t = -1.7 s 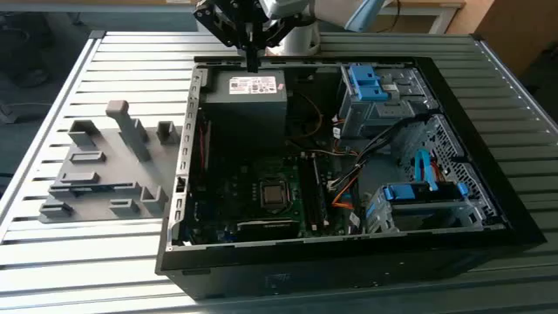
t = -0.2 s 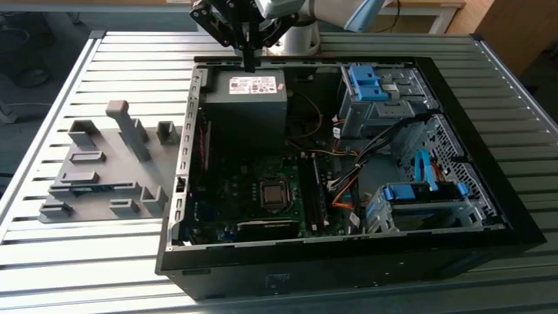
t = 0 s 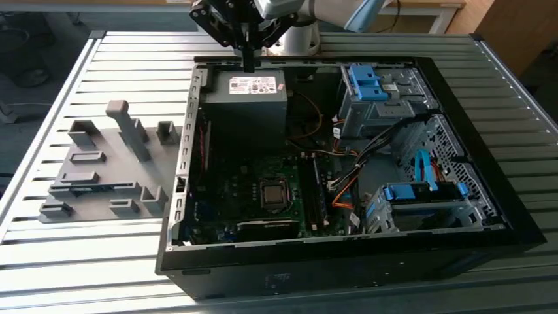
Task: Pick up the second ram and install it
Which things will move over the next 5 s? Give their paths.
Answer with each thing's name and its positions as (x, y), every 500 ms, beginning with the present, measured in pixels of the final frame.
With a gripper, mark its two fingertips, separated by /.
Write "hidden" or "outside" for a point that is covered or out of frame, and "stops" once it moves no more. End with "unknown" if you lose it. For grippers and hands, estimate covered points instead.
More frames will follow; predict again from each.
gripper: (251, 84)/(250, 84) (250, 84)/(249, 84) (249, 84)/(249, 84) (246, 84)/(246, 84) (245, 84)/(245, 84) (243, 84)/(243, 84) (241, 84)/(241, 84) (239, 84)/(239, 84) stops

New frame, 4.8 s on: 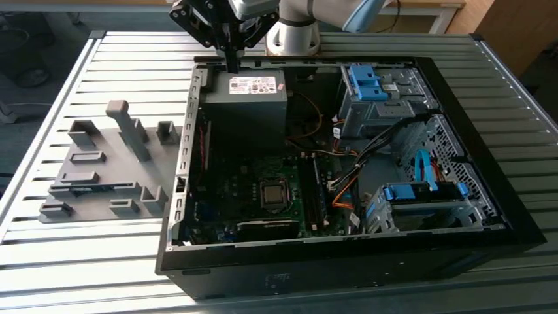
gripper: (235, 84)/(235, 84) (234, 84)/(234, 84) (233, 84)/(233, 84) (232, 84)/(232, 84) (231, 84)/(231, 84) (230, 84)/(230, 84) (229, 84)/(228, 84) (228, 84)/(227, 84) stops

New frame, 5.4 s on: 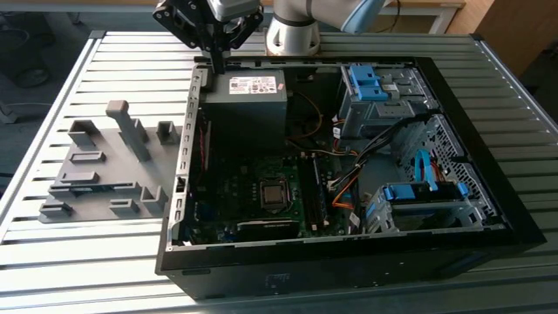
gripper: (223, 85)/(222, 85) (221, 85)/(221, 85) (220, 85)/(220, 85) (219, 85)/(218, 85) (218, 85)/(217, 85) (216, 85)/(216, 85) (215, 85)/(215, 85) stops

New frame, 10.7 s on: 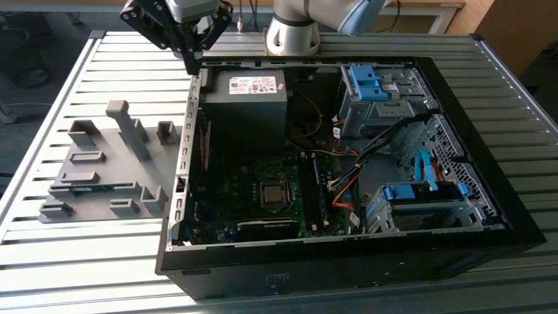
gripper: (198, 85)/(198, 85) (197, 85)/(196, 85) (195, 85)/(195, 85) (194, 85)/(193, 85) (193, 86)/(192, 85) (192, 86)/(191, 85) (190, 86)/(190, 86) stops

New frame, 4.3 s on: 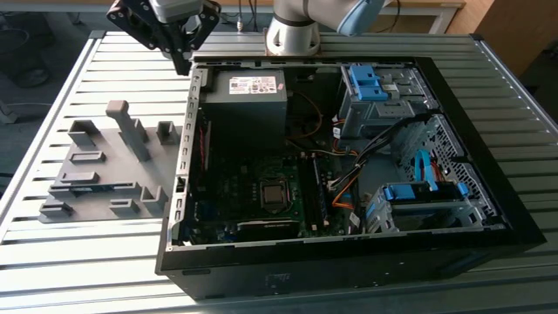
gripper: (189, 86)/(188, 86) (187, 86)/(187, 86) (186, 86)/(185, 86) (184, 86)/(184, 86) (183, 86)/(182, 86) (182, 86)/(181, 86) (181, 86)/(180, 86) (179, 86)/(179, 86) stops

